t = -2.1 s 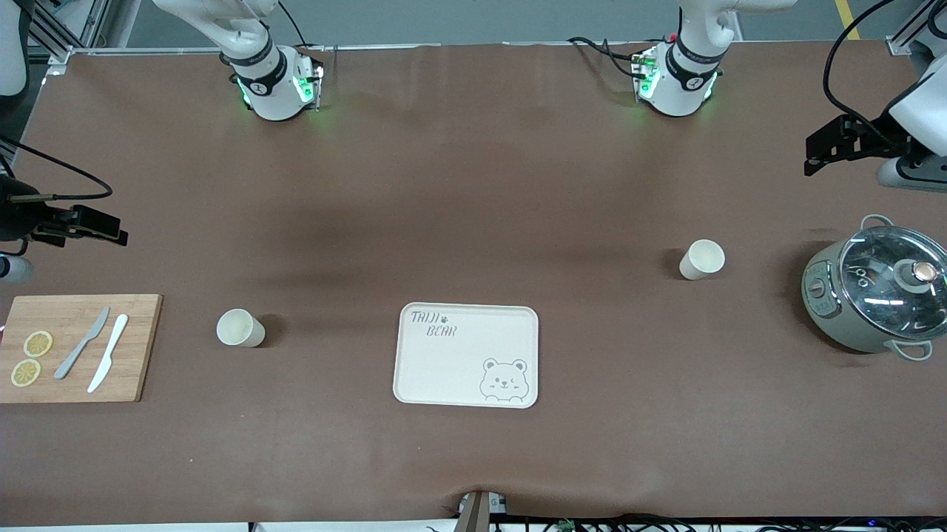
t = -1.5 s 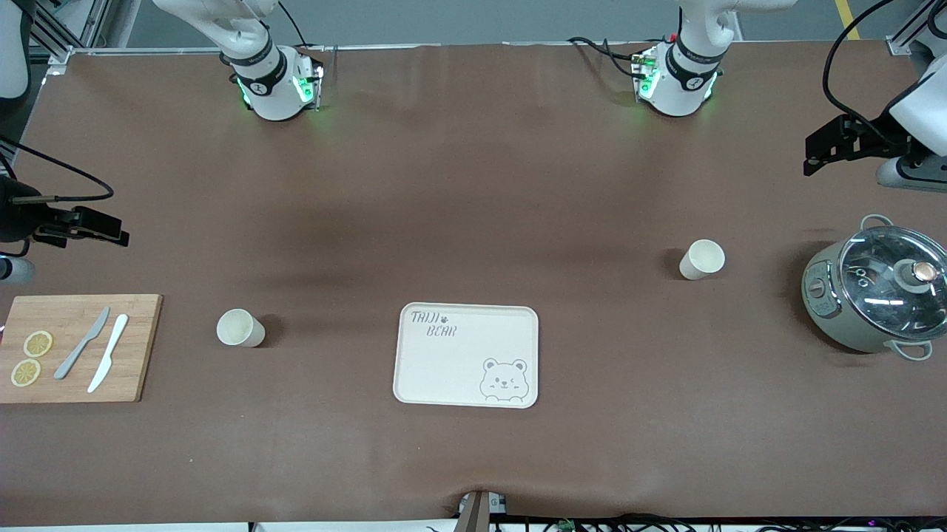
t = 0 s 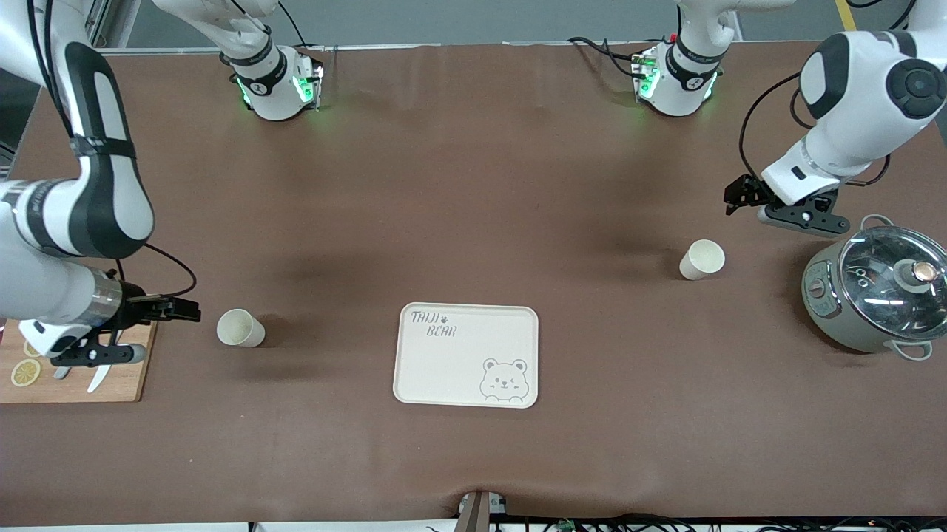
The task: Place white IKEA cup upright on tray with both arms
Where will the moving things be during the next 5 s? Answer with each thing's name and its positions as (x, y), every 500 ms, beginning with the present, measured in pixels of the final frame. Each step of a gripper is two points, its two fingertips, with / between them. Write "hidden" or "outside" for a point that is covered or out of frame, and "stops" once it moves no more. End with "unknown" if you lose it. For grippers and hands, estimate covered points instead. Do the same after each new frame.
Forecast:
white cup: (240, 328) (240, 328) (240, 328) (240, 328) (240, 328) (240, 328) (243, 328) (265, 324) (333, 313) (390, 308) (428, 311)
white cup: (701, 260) (701, 260) (701, 260) (701, 260) (703, 260) (705, 261) (691, 276) (639, 292) (575, 304) (525, 315) (512, 328)
robot's left gripper: (729, 210)/(776, 220) (719, 226)/(762, 235) (704, 250)/(744, 259) (700, 255)/(739, 264) (711, 259)/(730, 264) (719, 263)/(722, 264) (704, 280)/(706, 280) (655, 293)/(657, 293) (585, 305)/(587, 304) (539, 315)/(541, 314) (526, 326)/(528, 326)
robot's right gripper: (152, 320)/(197, 317) (169, 331)/(211, 323) (175, 341)/(216, 331) (185, 342)/(225, 332) (195, 341)/(234, 331) (206, 342)/(243, 332) (228, 339)/(237, 337) (253, 331)/(255, 331) (323, 315)/(324, 315) (385, 306)/(387, 306) (421, 311)/(422, 312)

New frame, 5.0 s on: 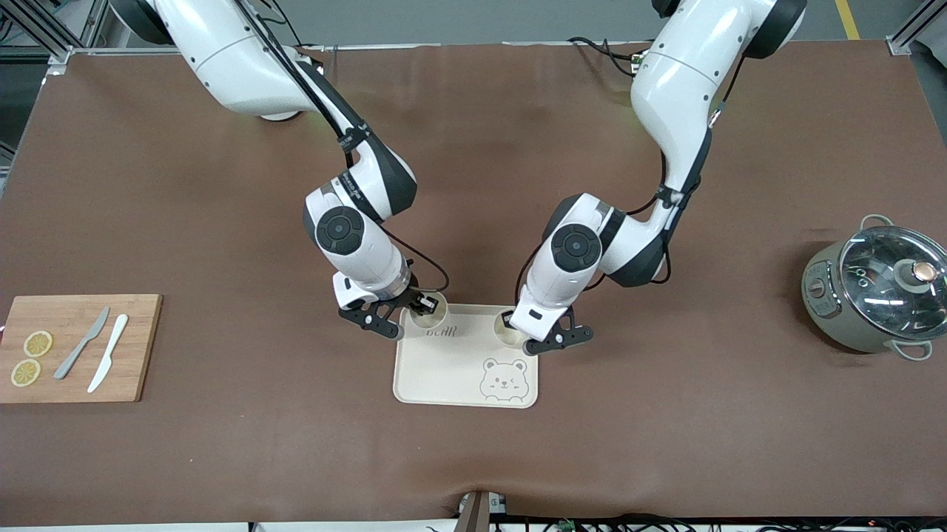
white cup: (428, 310) (423, 328) (432, 336) stops
robot's left gripper: (526, 326)/(528, 326) (524, 337)/(526, 336) (522, 336)/(524, 336) (515, 342)/(536, 336) (535, 345)/(574, 331) (594, 363)/(635, 352) (662, 350)/(706, 342) (727, 311)/(780, 309) (775, 271)/(836, 271) (798, 229)/(862, 233) (790, 216)/(856, 223)
robot's right gripper: (421, 311)/(422, 311) (415, 327)/(416, 328) (420, 334)/(421, 335) (421, 338)/(422, 338) (413, 335)/(428, 341) (400, 331)/(435, 346) (398, 332)/(434, 347) (368, 304)/(409, 319) (272, 264)/(323, 277) (137, 258)/(191, 263) (73, 262)/(128, 265)

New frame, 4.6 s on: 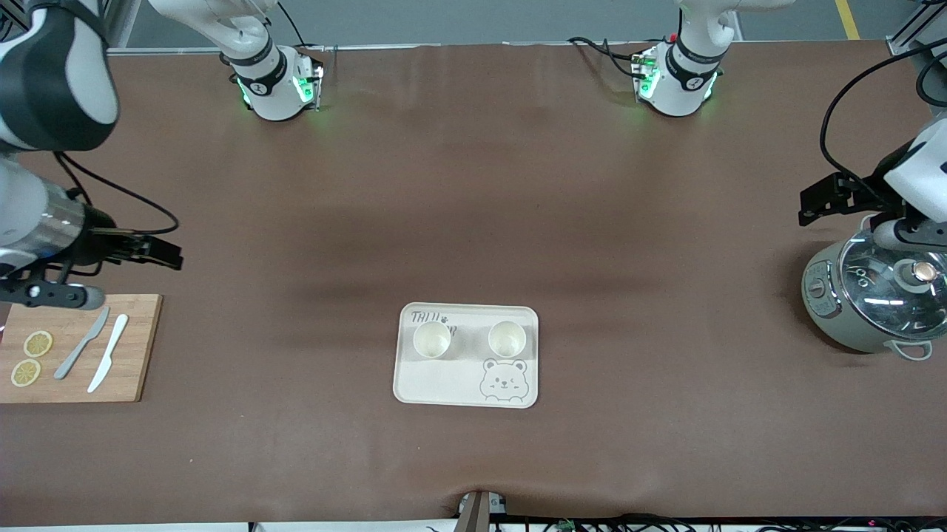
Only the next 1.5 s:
robot's left gripper: (799, 223)/(865, 228) (788, 216)/(853, 224) (785, 202)/(849, 208) (784, 205)/(847, 211)
robot's right gripper: (123, 259)/(178, 264) (72, 262)/(127, 266) stops

